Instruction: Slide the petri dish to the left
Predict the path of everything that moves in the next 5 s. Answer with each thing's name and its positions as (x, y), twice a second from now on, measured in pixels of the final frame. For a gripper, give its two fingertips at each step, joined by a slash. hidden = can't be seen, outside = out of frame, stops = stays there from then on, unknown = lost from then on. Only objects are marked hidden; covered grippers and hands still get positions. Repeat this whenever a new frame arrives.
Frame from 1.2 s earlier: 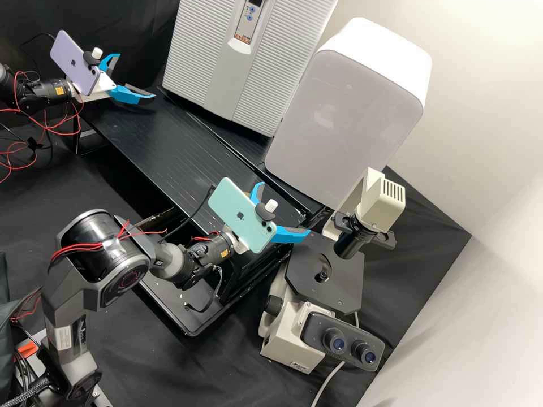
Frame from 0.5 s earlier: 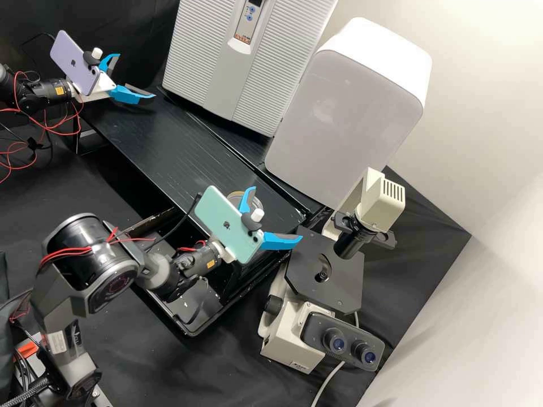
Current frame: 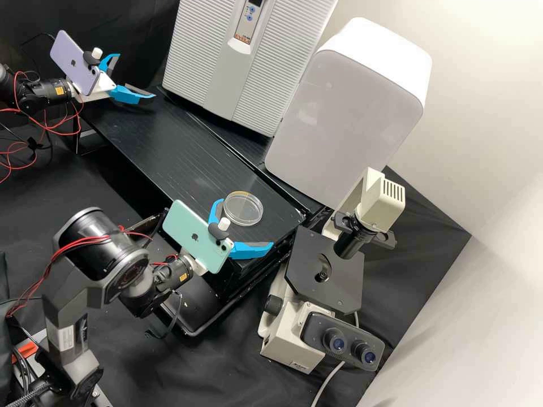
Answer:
clear petri dish: (243, 209) (243, 209) (243, 209) (243, 209) (243, 209) (243, 208) (241, 206) (234, 198) (214, 179) (198, 162) (173, 147)
robot's right gripper: (269, 248)/(223, 206) (269, 250)/(224, 209) (266, 236)/(220, 194) (264, 232)/(219, 188) (255, 223)/(221, 194) (255, 222)/(221, 194) (255, 223)/(222, 194) (255, 222)/(222, 192) (230, 193)/(195, 167) (213, 172)/(177, 148) (190, 148)/(150, 130)

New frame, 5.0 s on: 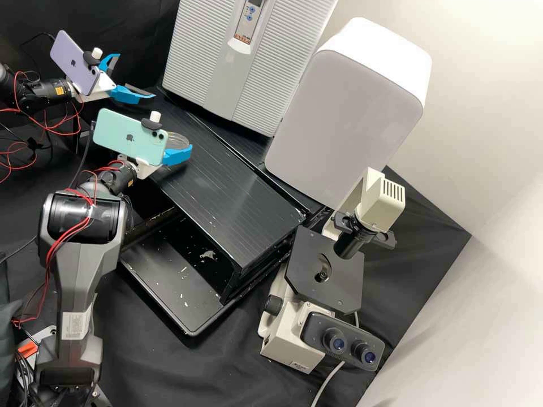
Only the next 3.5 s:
clear petri dish: (171, 147) (164, 133) (172, 132) (162, 127) (158, 125) (155, 125) stops
robot's right gripper: (189, 147)/(149, 130) (182, 129)/(141, 114) (188, 133)/(149, 118) (178, 126)/(138, 111) (173, 124)/(133, 110) (178, 126)/(121, 108) (178, 126)/(121, 112) (178, 122)/(116, 103)

